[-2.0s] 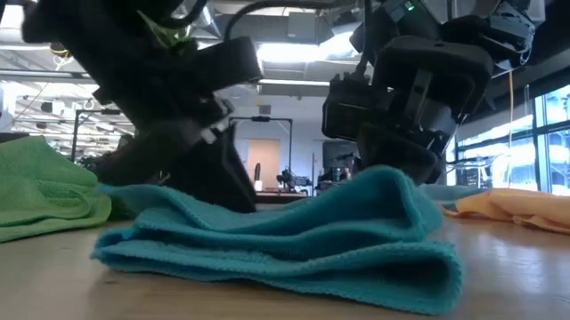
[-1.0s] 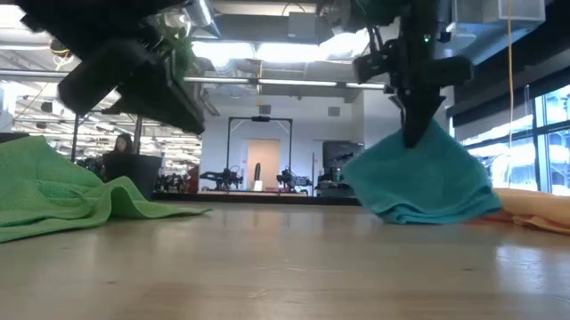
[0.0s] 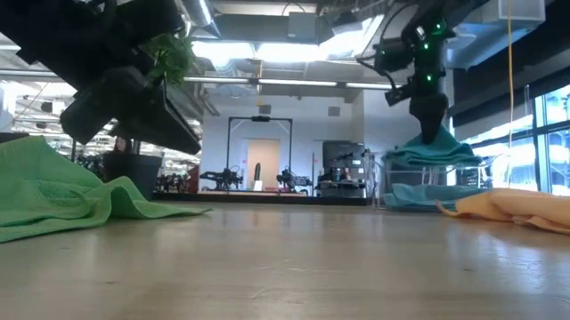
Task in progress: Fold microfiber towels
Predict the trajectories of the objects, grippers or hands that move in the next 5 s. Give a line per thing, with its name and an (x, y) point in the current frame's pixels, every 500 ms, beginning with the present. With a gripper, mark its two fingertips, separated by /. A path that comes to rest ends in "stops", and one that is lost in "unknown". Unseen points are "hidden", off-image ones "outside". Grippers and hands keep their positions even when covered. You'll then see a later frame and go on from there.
teal microfiber towel: (431, 151) (429, 172) (418, 142) (413, 123) (430, 151) (447, 178) (452, 185) stops
green microfiber towel: (59, 194) (59, 194) (59, 194) (59, 194) (59, 194) (59, 194) (59, 194) (59, 194) (59, 194) (92, 208) (134, 226)
robot's left gripper: (197, 143)/(198, 151) (218, 135)/(220, 141) (219, 136)/(221, 142) (218, 137)/(219, 144) (215, 139)/(216, 146) (219, 141)/(221, 148) (218, 143)/(220, 150) (218, 144)/(219, 151) (169, 144)/(161, 151) (157, 186)/(152, 188) (253, 216)/(252, 216)
robot's right gripper: (428, 145)/(428, 144) (427, 154)/(427, 154) (433, 133)/(433, 132) (419, 85)/(419, 85) (442, 168)/(442, 168) (455, 180)/(455, 180) (446, 168)/(451, 163) (403, 123)/(412, 125) (356, 97)/(356, 109) (342, 160)/(336, 164) (339, 191)/(333, 185)

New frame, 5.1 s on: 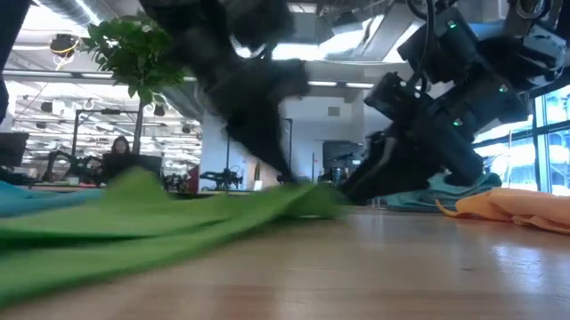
green microfiber towel: (142, 229) (205, 228) (257, 228) (262, 229) (262, 229) (262, 229) (262, 229) (262, 230) (266, 232) (279, 235) (291, 227)
robot's left gripper: (299, 187)/(299, 186) (322, 150)/(322, 150) (300, 151)/(299, 151) (288, 159)/(285, 158) (294, 179)/(284, 185) (307, 182)/(296, 193) (307, 189)/(296, 199) (308, 190)/(305, 193) (280, 179)/(279, 179) (182, 144)/(182, 144) (95, 125)/(95, 125)
robot's right gripper: (350, 199)/(341, 192) (394, 196)/(384, 186) (402, 206)/(395, 191) (410, 198)/(402, 185) (393, 184)/(385, 176) (388, 203)/(379, 195) (381, 214)/(372, 204) (378, 210)/(374, 206) (390, 221)/(389, 219) (388, 199)/(387, 196) (366, 126)/(367, 117)

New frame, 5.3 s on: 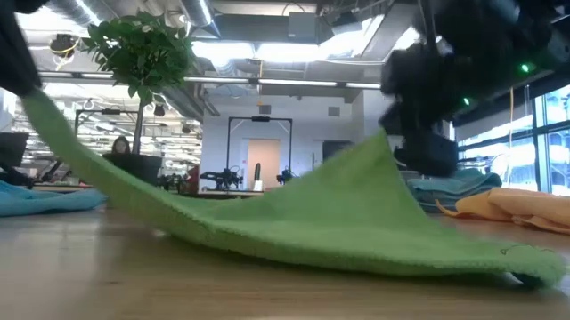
green microfiber towel: (298, 222) (285, 228) (285, 226) (259, 209) (233, 193) (218, 187) (218, 187) (233, 173) (262, 152) (289, 147) (289, 164)
robot's left gripper: (30, 90)/(30, 90) (14, 70)/(14, 70) (51, 55)/(51, 55) outside outside outside outside outside outside outside (170, 72)/(170, 72)
robot's right gripper: (380, 136)/(380, 127) (436, 192)/(433, 184) outside/(560, 111) outside/(502, 236) outside outside outside outside outside outside (428, 127)/(427, 126)

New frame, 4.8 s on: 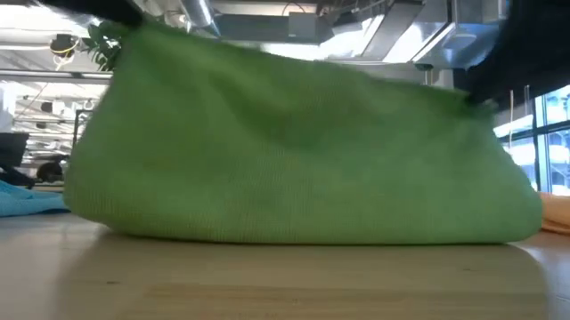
green microfiber towel: (294, 155) (281, 179) (276, 193) (276, 201) (279, 206) (281, 206) (281, 208) (280, 212) stops
robot's left gripper: (142, 23)/(142, 23) (178, 93)/(178, 93) (177, 106)/(177, 106) (177, 139)/(177, 139) (182, 153)/(182, 153) (185, 153)/(185, 154) (181, 161)/(181, 161) (169, 183)/(169, 184) (158, 176)/(162, 185) (153, 152)/(155, 161) (150, 146)/(145, 155)
robot's right gripper: (466, 102)/(465, 101) (409, 155)/(408, 154) (372, 169)/(371, 168) (381, 189)/(381, 189) (377, 202)/(377, 201) (379, 202)/(378, 201) (367, 195)/(367, 195) (358, 203)/(357, 202) (369, 204)/(366, 197) (386, 195)/(381, 190) (389, 112)/(375, 119)

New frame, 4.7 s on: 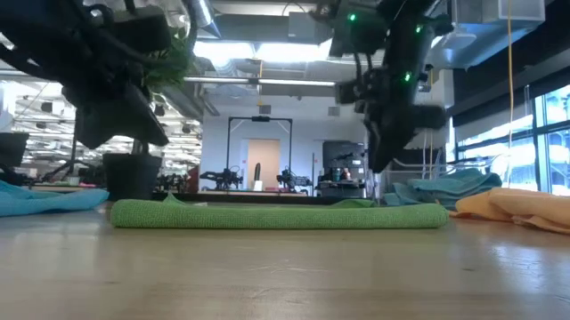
green microfiber towel: (280, 214) (280, 214) (274, 216) (267, 220) (267, 220) (266, 221) (260, 222) (245, 223) (233, 225) stops
robot's left gripper: (162, 137)/(165, 145) (142, 147)/(134, 158) (151, 214)/(143, 221) (241, 182)/(240, 179) (195, 147)/(193, 149) (170, 213)/(167, 215) (179, 232)/(177, 233) (213, 233)/(213, 233) (185, 206)/(182, 209) (94, 182)/(88, 186) (49, 183)/(40, 187)
robot's right gripper: (377, 172)/(373, 169) (409, 107)/(389, 116) (436, 129)/(410, 141) (540, 127)/(494, 144) (445, 170)/(432, 167) (362, 202)/(361, 200) (334, 221)/(335, 220) (310, 201)/(310, 199) (345, 135)/(326, 138) (258, 221)/(238, 195) (244, 254)/(232, 231)

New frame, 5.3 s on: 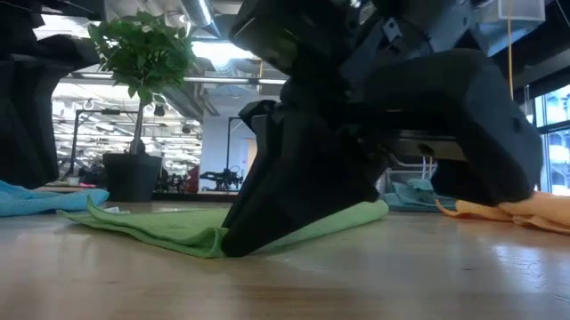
green microfiber towel: (233, 226) (240, 228) (240, 230) (242, 231) (242, 231) (243, 231) (252, 228) (274, 206) (300, 158) (306, 167) (310, 192)
robot's left gripper: (48, 182)/(39, 186) (43, 178)/(28, 183) (119, 157)/(72, 179) (115, 213)/(58, 244) (138, 202)/(89, 235) (146, 209)/(110, 233) (121, 224)/(111, 231) (143, 181)/(142, 181) (81, 101)/(81, 101) (225, 118)/(225, 118) (236, 153)/(236, 153)
robot's right gripper: (237, 255)/(233, 249) (304, 255)/(303, 255) (347, 266)/(345, 265) (362, 271)/(358, 270) (365, 274)/(360, 272) (371, 277)/(367, 275) (378, 280)/(375, 279) (458, 212)/(456, 211) outside (443, 138)/(441, 138) (384, 187)/(383, 186)

